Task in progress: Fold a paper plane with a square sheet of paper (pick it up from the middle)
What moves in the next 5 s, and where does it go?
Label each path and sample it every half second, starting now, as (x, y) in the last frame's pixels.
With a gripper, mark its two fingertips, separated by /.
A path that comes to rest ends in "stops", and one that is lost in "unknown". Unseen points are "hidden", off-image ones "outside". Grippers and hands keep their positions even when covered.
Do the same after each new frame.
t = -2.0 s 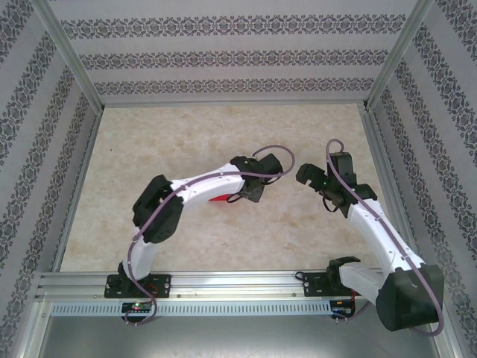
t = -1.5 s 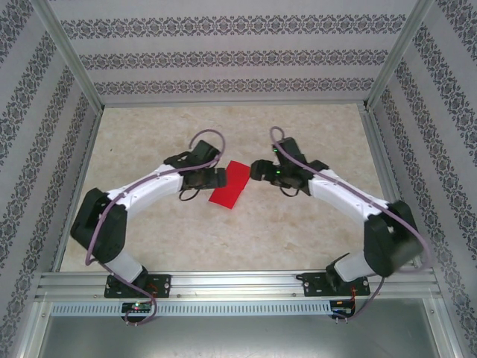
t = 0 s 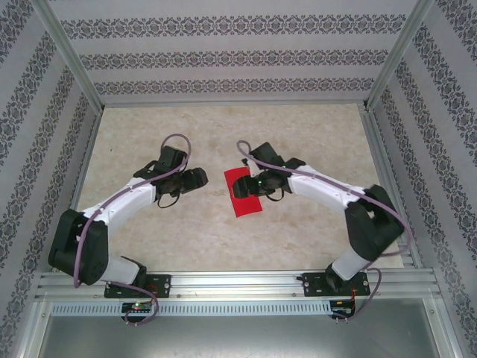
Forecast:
robot's left gripper: (186, 188)/(203, 180) (236, 192)/(242, 190) (236, 195)/(241, 194) (236, 196)/(241, 194) (236, 198)/(240, 197) (231, 186)/(235, 185) (231, 188)/(233, 188) (227, 185)/(230, 185) stops
robot's right gripper: (236, 194)/(251, 191) (256, 199)/(269, 204) (251, 205)/(262, 209) (252, 206)/(258, 210) (255, 204)/(255, 204) (254, 203)/(254, 203) (247, 199)/(247, 199) (237, 192)/(238, 192) (236, 191)/(236, 191) stops

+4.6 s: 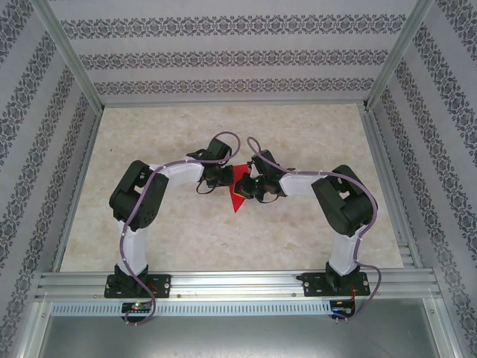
robot's left gripper: (228, 182)/(230, 182) (228, 182)/(230, 182) (228, 182)/(230, 182) (228, 182)/(230, 182) (228, 182)/(230, 182) (218, 182)/(223, 181) (222, 184)/(226, 183) (227, 188)/(228, 187) (232, 189)/(233, 189) stops
robot's right gripper: (234, 193)/(234, 193) (233, 192)/(233, 192) (234, 192)/(234, 192) (235, 193)/(235, 193) (234, 193)/(236, 194) (232, 192)/(236, 194) (234, 192)/(236, 193) (235, 193)/(235, 193) (236, 193)/(236, 193) (236, 193)/(236, 193) (242, 181)/(242, 182)

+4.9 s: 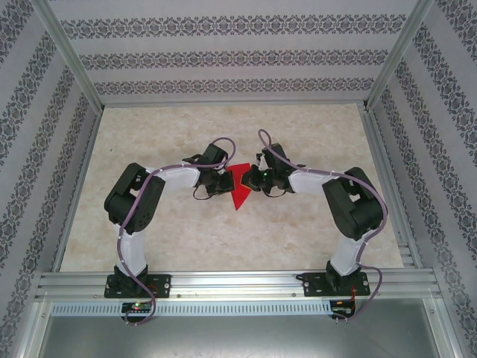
robot's right gripper: (240, 184)/(241, 184) (245, 189)/(247, 191) (246, 193)/(251, 195) (244, 194)/(248, 196) (244, 194)/(248, 196) (244, 194)/(248, 196) (244, 192)/(248, 194) (239, 191)/(242, 192) (235, 197)/(236, 198) (236, 200)/(237, 201) (236, 201)/(237, 201)

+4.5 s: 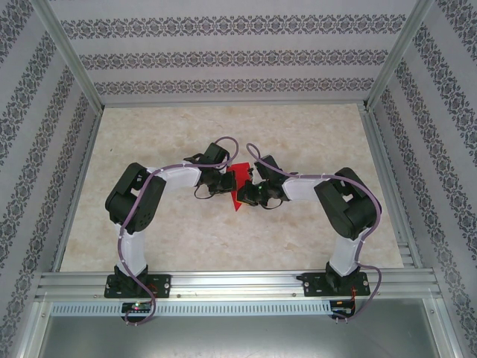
robot's left gripper: (234, 189)/(234, 189) (234, 190)/(235, 190) (234, 190)/(234, 190) (234, 190)/(234, 190) (234, 190)/(234, 190) (234, 190)/(234, 190) (234, 189)/(235, 189) (234, 189)/(235, 189) (228, 185)/(233, 184) (239, 197)/(239, 197) (240, 202)/(241, 202)
robot's right gripper: (236, 200)/(237, 201) (236, 201)/(237, 201) (235, 206)/(236, 206) (234, 206)/(236, 206) (234, 207)/(235, 208) (241, 191)/(242, 191) stops

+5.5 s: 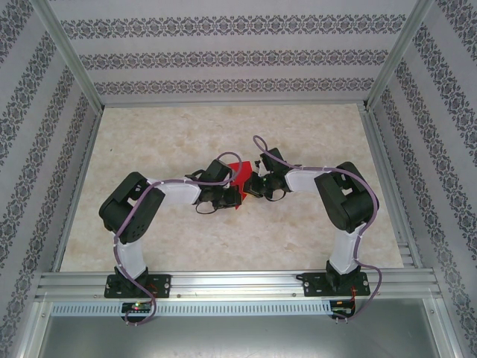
robot's left gripper: (239, 204)/(240, 204) (239, 207)/(239, 207) (236, 216)/(236, 216) (236, 212)/(237, 211) stops
robot's right gripper: (244, 192)/(244, 192) (243, 193)/(244, 193) (243, 193)/(243, 194) (241, 195)/(242, 196) (241, 195)/(242, 196) (241, 195)/(242, 195) (248, 185)/(249, 185) (245, 178)/(245, 178) (239, 200)/(239, 200) (247, 191)/(247, 191) (261, 174)/(261, 175)

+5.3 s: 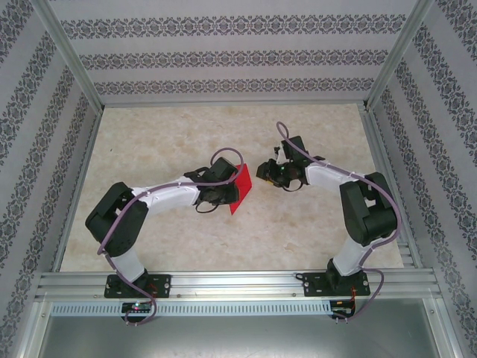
red paper sheet: (238, 187) (237, 187) (237, 186) (244, 173) (250, 171) (253, 180) (254, 184) (253, 185) (253, 186) stops
robot's left gripper: (230, 198)/(235, 197) (226, 193)/(230, 193) (221, 193)/(226, 192) (213, 189)/(224, 186) (209, 185)/(225, 183) (227, 183)/(240, 188) (238, 187)/(247, 195) (238, 194)/(245, 201) (239, 197)/(240, 199) (242, 200)/(243, 201) (242, 202)/(243, 202)
robot's right gripper: (256, 176)/(263, 180) (245, 186)/(250, 190) (236, 186)/(240, 188) (242, 181)/(243, 182) (246, 171)/(246, 171) (248, 181)/(249, 182) (249, 187)/(249, 187) (248, 187)/(249, 188) (249, 181)/(256, 190) (256, 177)/(264, 183) (251, 187)/(257, 190)

